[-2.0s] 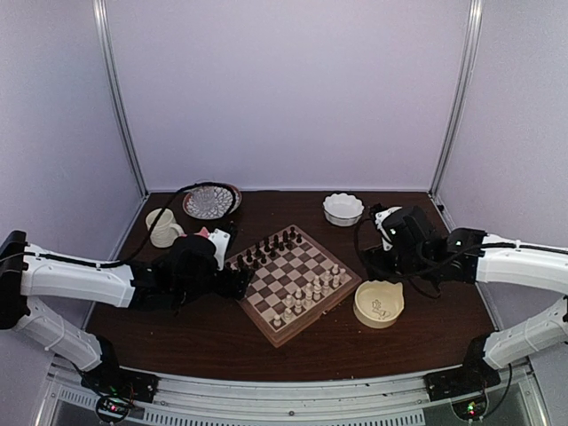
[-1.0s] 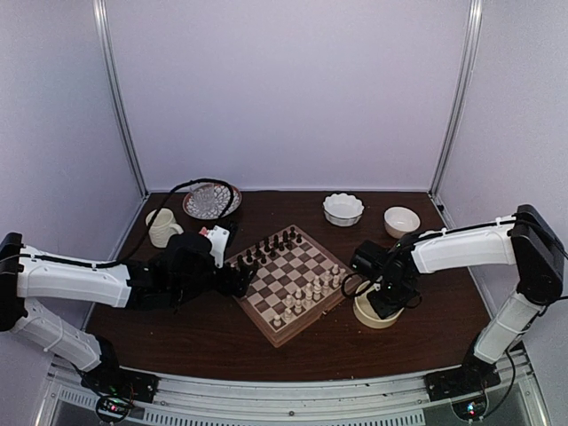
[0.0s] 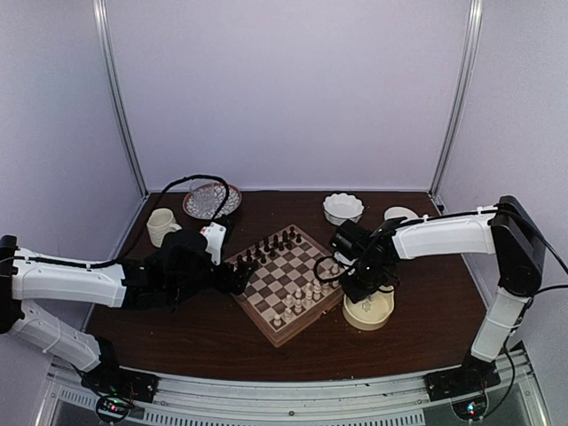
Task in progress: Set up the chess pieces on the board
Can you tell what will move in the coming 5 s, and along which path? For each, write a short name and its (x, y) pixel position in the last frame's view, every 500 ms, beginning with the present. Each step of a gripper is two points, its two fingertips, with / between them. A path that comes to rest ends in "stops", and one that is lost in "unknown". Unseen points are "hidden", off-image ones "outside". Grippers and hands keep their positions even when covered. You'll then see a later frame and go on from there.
white chess pawn: (367, 305) (365, 307) (367, 296) (371, 276) (356, 272) (325, 278) (296, 283) (275, 288) stops
white chess pawn: (368, 301) hidden hidden (375, 269) (359, 273) (329, 280) (303, 285) (281, 290) (280, 292) (289, 289) (312, 287)
robot's left gripper: (224, 252)/(255, 266) (224, 251)/(255, 265) (224, 251)/(255, 265) (230, 252)/(257, 267) (250, 259)/(269, 277) (268, 279)/(280, 309) (268, 278)/(284, 312) (271, 284)/(281, 305) (270, 284)/(278, 301) (273, 290)/(274, 293) (271, 286)/(273, 289)
robot's right gripper: (354, 295)/(355, 295) (368, 295)/(373, 292) (369, 300)/(374, 297) (375, 279)/(377, 278) (365, 281)/(367, 280) (334, 288)/(335, 286) (303, 300)/(304, 298) (285, 301)/(286, 299) (283, 303)/(284, 301) (282, 303)/(283, 301) (342, 281)/(344, 280)

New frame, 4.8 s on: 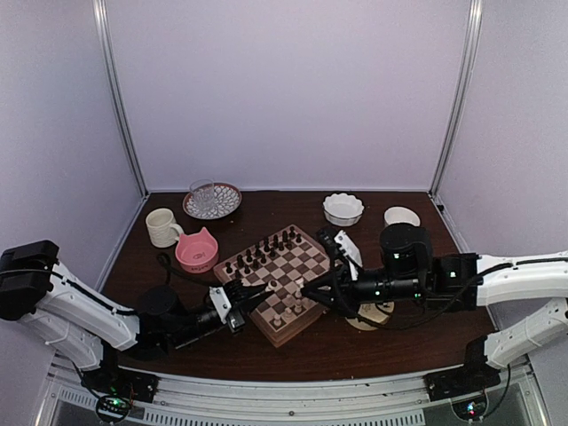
white chess pawn: (271, 286) (280, 284) (289, 283) (298, 288) (305, 304) (313, 320) (315, 329) (316, 335) (315, 337) (316, 325) (314, 318)
white chess pawn: (300, 285) (326, 289) (353, 292) (369, 295) (369, 295) (369, 295) (369, 295) (369, 295) (369, 295) (369, 295) hidden
robot's left gripper: (270, 286)/(272, 290) (275, 285)/(276, 288) (286, 289)/(288, 292) (291, 296)/(291, 299) (306, 316)/(306, 318) (312, 325)/(312, 327) (313, 336)/(312, 338) (312, 339)/(311, 341) (310, 341)/(310, 344) (307, 321)/(307, 334) (305, 301)/(304, 314)
robot's right gripper: (303, 291)/(304, 289) (378, 293)/(380, 292) (357, 300)/(373, 291) (335, 259)/(350, 240) (333, 338)/(332, 296) (326, 344)/(324, 314) (321, 349)/(316, 325) (319, 343)/(317, 331) (316, 341)/(315, 335) (319, 327)/(319, 321) (317, 321)/(317, 315)

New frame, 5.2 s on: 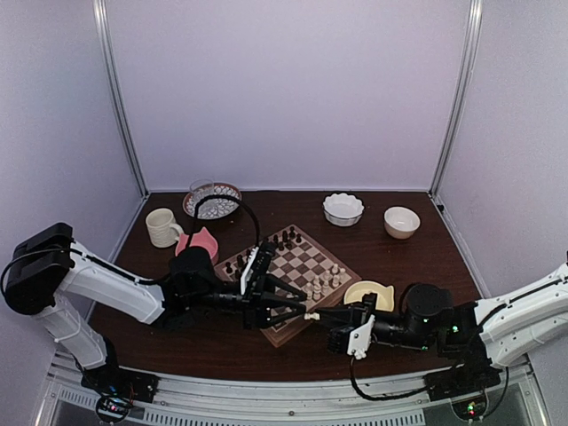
robot's left gripper: (306, 298)/(305, 310) (308, 302)/(307, 312) (308, 304)/(307, 312) (308, 306)/(307, 312) (308, 308)/(308, 311) (289, 275)/(290, 277) (268, 288)/(270, 290) (278, 297)/(280, 299) (276, 298)/(278, 300) (275, 303)/(276, 305) (277, 304)/(278, 306)
robot's right gripper: (315, 320)/(316, 314) (312, 316)/(314, 310) (313, 314)/(314, 307) (313, 311)/(314, 305) (312, 313)/(315, 302) (324, 303)/(342, 269) (365, 237)/(404, 222) (383, 230)/(422, 223) (382, 232)/(421, 225) stops

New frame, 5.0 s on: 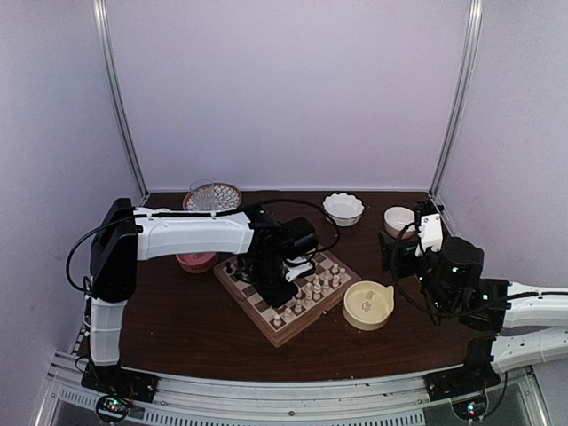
robot's left gripper: (277, 304)/(278, 306) (277, 304)/(279, 306) (275, 305)/(279, 310) (273, 302)/(279, 309) (254, 258)/(263, 267) (220, 251)/(231, 260) (213, 247)/(224, 257) (215, 249)/(226, 259) (215, 248)/(227, 258) (202, 238)/(218, 248) (181, 233)/(198, 240)
robot's right gripper: (381, 234)/(419, 227) (380, 234)/(418, 227) (380, 234)/(418, 227) (379, 235)/(417, 227) (376, 249)/(412, 239) (370, 283)/(386, 276) (368, 291)/(379, 286) (364, 296)/(371, 293) (365, 292)/(368, 291) (310, 286)/(312, 284) (266, 306)/(268, 304)

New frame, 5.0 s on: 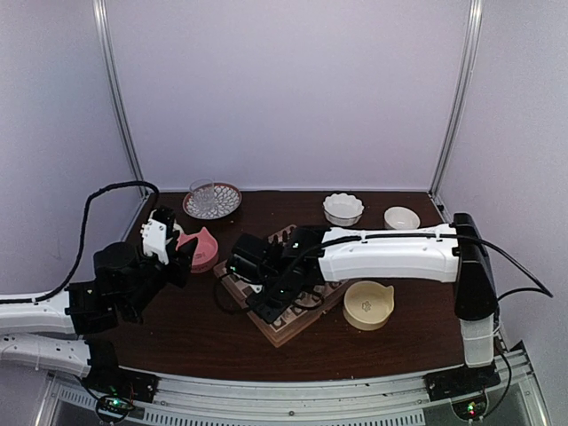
robot's left gripper: (179, 233)/(196, 240) (158, 228)/(177, 231) (157, 228)/(175, 229) (160, 228)/(178, 231) (162, 229)/(179, 232) (164, 229)/(182, 232) (173, 234)/(201, 245) (165, 229)/(202, 245) (146, 228)/(181, 241) (132, 249)/(163, 257) (134, 243)/(162, 248)
robot's right gripper: (266, 306)/(268, 304) (264, 308)/(266, 306) (267, 308)/(269, 306) (268, 311)/(270, 309) (263, 312)/(270, 305) (260, 281)/(269, 272) (368, 223)/(401, 212) (416, 234)/(450, 228) (418, 242)/(448, 239) (422, 233)/(452, 233) (422, 233)/(452, 233)

